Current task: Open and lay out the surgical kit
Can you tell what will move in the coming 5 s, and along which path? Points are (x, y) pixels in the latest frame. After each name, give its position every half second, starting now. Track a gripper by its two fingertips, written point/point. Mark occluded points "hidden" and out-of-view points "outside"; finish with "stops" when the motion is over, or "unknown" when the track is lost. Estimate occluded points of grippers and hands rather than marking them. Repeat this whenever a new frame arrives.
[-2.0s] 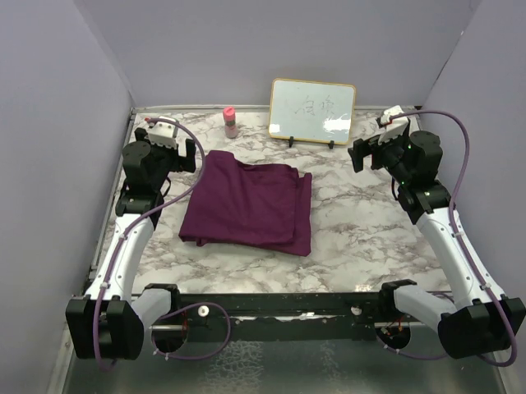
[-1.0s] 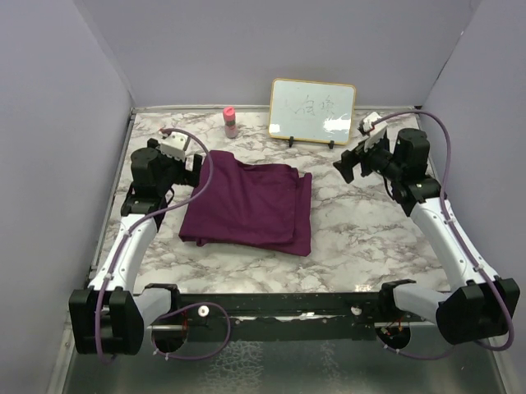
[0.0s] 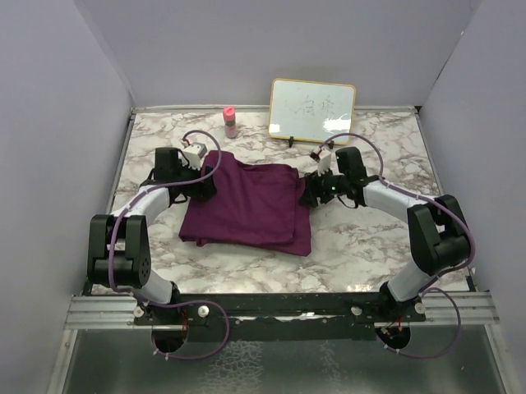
purple cloth wrap: (248, 204) (256, 199) (265, 193) (268, 191) stops
robot's left gripper: (199, 185)/(216, 190) (209, 185)/(219, 187) (221, 179)/(231, 182) (221, 178)/(232, 181) (219, 166)/(236, 173) (245, 148)/(262, 169) (299, 194)/(303, 215) (308, 202)/(311, 218) (312, 207)/(314, 224) (312, 210)/(314, 221) (311, 216)/(311, 217)
robot's right gripper: (300, 201)/(310, 195) (304, 192)/(312, 188) (316, 180)/(323, 177) (316, 179)/(323, 176) (315, 176)/(326, 171) (330, 176)/(345, 168) (346, 171)/(363, 167) stops

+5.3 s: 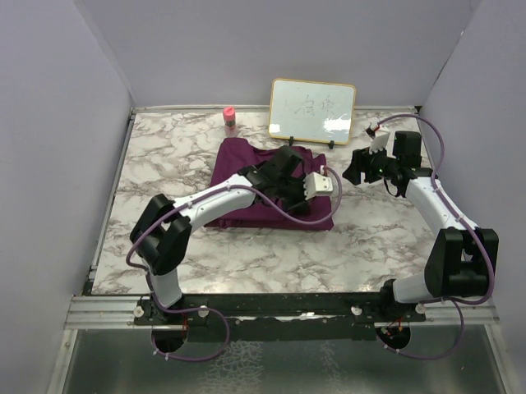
purple cloth wrap: (268, 188) (268, 190) (228, 191) (223, 192) (219, 193) stops
robot's left gripper: (307, 207)/(307, 208) (238, 148)/(239, 149) (110, 209)/(111, 209) (87, 221)/(88, 221) (74, 192)/(102, 196) (124, 172)/(149, 174) (143, 177)/(166, 179) (145, 178)/(168, 180) (146, 178)/(169, 181) (147, 178)/(169, 181) (152, 178)/(175, 181)
robot's right gripper: (345, 174)/(360, 169) (346, 173)/(361, 167) (342, 168)/(355, 159) (323, 180)/(333, 170) (291, 201)/(296, 186) (244, 231)/(245, 211) (231, 237)/(233, 218) (229, 236)/(232, 216) (227, 226)/(232, 206) (229, 217)/(230, 214) (260, 187)/(261, 186)

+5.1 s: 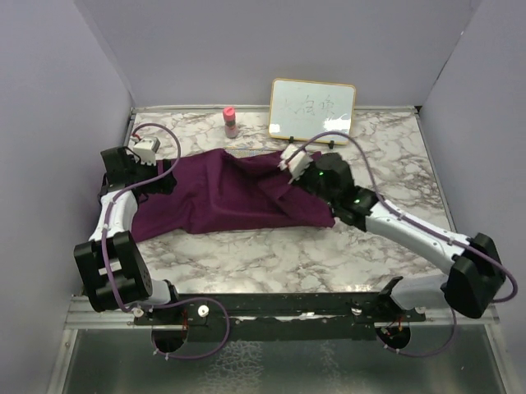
purple cloth wrap: (215, 194) (254, 190) (258, 192) stops
robot's left gripper: (154, 177)/(176, 181) (164, 178)/(185, 184) (165, 185)/(186, 193) (162, 182)/(184, 190) (166, 181)/(188, 189) stops
robot's right gripper: (297, 169)/(298, 168) (431, 185)/(433, 185) (429, 209)/(445, 206) (417, 189)/(440, 183) (403, 166)/(420, 163) (397, 175)/(410, 172) (394, 173)/(403, 170) (396, 172)/(397, 172) (379, 171)/(380, 170) (363, 200)/(367, 198) (366, 188)/(380, 180)

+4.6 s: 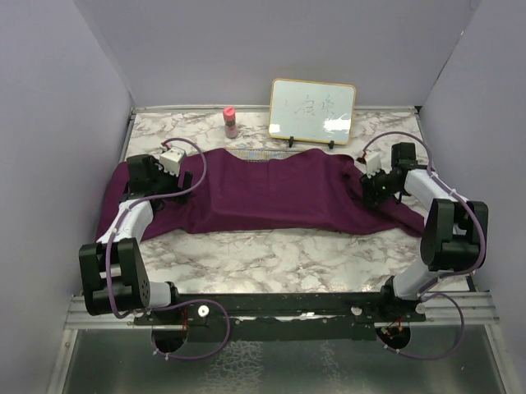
purple cloth wrap: (256, 194) (256, 194) (256, 194) (257, 194) (257, 194) (261, 194) (267, 192) stops
robot's right gripper: (363, 203)/(368, 199) (368, 185)/(384, 177) (373, 186)/(389, 182) (373, 189)/(382, 188) (380, 182)/(381, 182) (398, 166)/(399, 166) (418, 148)/(419, 148) (422, 149)/(429, 147) (407, 147)/(419, 143) (362, 180)/(371, 174) (352, 186)/(362, 179)

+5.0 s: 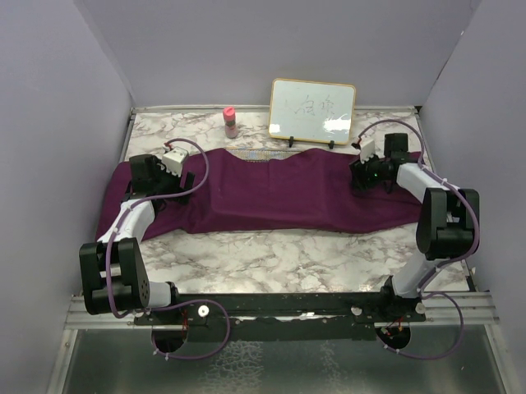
robot's right gripper: (351, 186)/(362, 179) (351, 194)/(364, 185) (358, 191)/(366, 185) (370, 181)/(372, 180) (378, 176)/(379, 175) (364, 185)/(366, 183) (363, 185)/(366, 184) (389, 166)/(390, 165) (430, 152)/(434, 150) (436, 152)/(447, 147) (442, 139)/(454, 134)

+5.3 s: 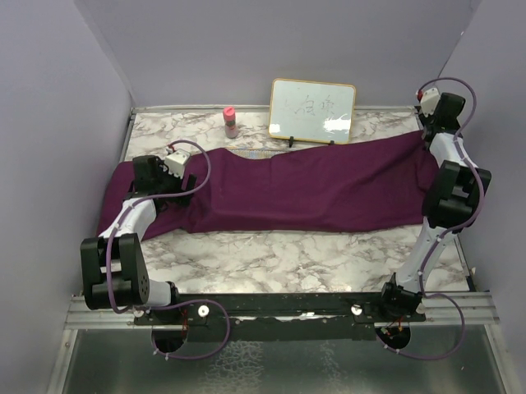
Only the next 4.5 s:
robot's left gripper: (172, 183)/(193, 193) (172, 185)/(193, 194) (171, 185)/(192, 194) (163, 185)/(185, 193) (155, 194)/(177, 199) (153, 194)/(173, 201) (152, 193)/(172, 201) (155, 190)/(175, 196) (143, 158)/(165, 162) (127, 154)/(149, 155)
robot's right gripper: (441, 132)/(453, 127) (425, 142)/(436, 135) (408, 158)/(418, 153) (400, 192)/(409, 188) (409, 205)/(419, 202) (413, 207)/(421, 204) (419, 209)/(427, 206) (419, 202)/(427, 199) (417, 171)/(429, 169) (409, 148)/(421, 147)

